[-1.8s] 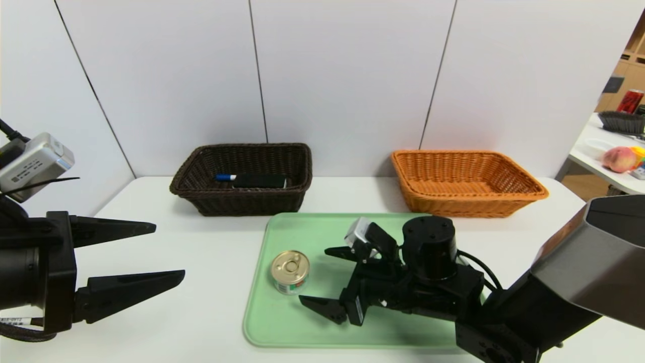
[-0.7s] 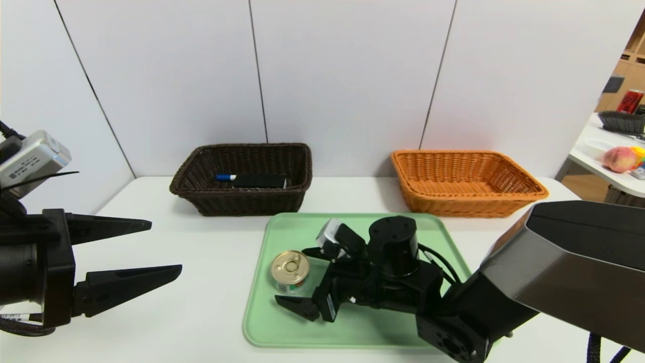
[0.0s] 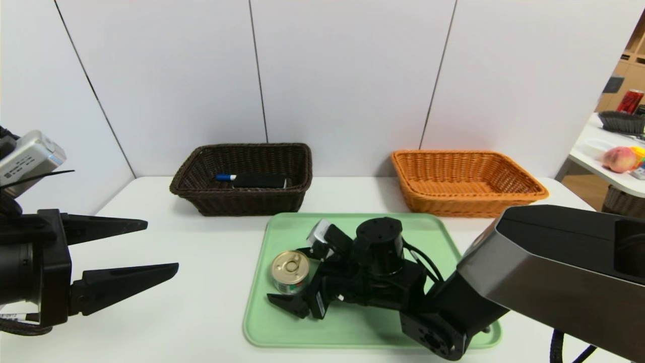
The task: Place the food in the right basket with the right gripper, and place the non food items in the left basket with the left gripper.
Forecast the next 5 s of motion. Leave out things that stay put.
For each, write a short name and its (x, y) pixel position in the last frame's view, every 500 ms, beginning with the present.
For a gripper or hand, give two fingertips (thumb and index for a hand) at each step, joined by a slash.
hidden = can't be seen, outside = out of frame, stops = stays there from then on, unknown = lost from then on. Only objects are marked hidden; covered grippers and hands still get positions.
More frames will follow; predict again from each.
small tin can with gold lid: (290, 272) (290, 272) (292, 269) (292, 267) (315, 233) (357, 181) (410, 154) (432, 144) (440, 144) (458, 154) (463, 159)
left gripper: (178, 265)/(148, 224) (178, 265)/(148, 224) (179, 261)/(148, 220) (179, 259)/(148, 218) (181, 246)/(149, 207) (186, 238)/(154, 201) (193, 232)/(160, 196) (195, 224)/(163, 190) (192, 219)/(160, 186) (193, 223)/(161, 188) (193, 227)/(162, 192)
right gripper: (266, 294)/(293, 250) (265, 292)/(291, 249) (270, 282)/(290, 252) (270, 279)/(290, 251) (293, 242)/(312, 222) (336, 187)/(355, 174) (388, 158)/(407, 149) (409, 148)/(429, 142) (417, 147)/(438, 142) (437, 158)/(455, 152) (443, 163)/(460, 156)

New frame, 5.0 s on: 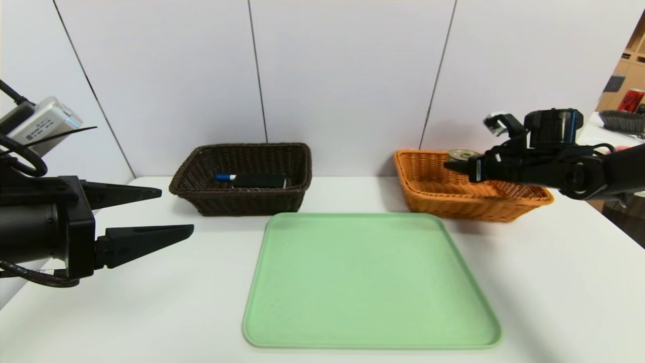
small tin can with gold lid: (463, 159) (457, 164) (456, 168) (451, 174) (447, 180) stops
left gripper: (193, 227)/(162, 192) (194, 227)/(162, 192) (195, 225)/(162, 191) (191, 223)/(159, 189) (188, 222)/(155, 188) (178, 226)/(144, 190) (154, 254)/(115, 215) (135, 268)/(91, 229) outside outside outside
right gripper: (443, 163)/(460, 156) (439, 169)/(454, 160) (437, 174)/(453, 164) (439, 168)/(460, 159) (441, 162)/(467, 153) (448, 159)/(481, 150) (491, 164)/(530, 153) (521, 168)/(563, 155) outside outside outside

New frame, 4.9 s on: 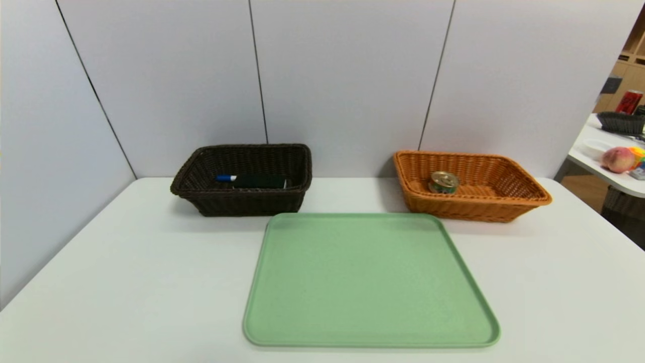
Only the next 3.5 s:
pink peach: (619, 159) (619, 159) (619, 159) (619, 159) (619, 159) (618, 159) (604, 139) (596, 128)
multicoloured puzzle cube: (637, 157) (637, 157) (637, 157) (637, 157) (637, 157) (637, 157) (623, 143) (616, 135)
human hand: outside outside outside outside outside (625, 162)/(600, 141) (620, 151)/(598, 135) (618, 145)/(597, 132)

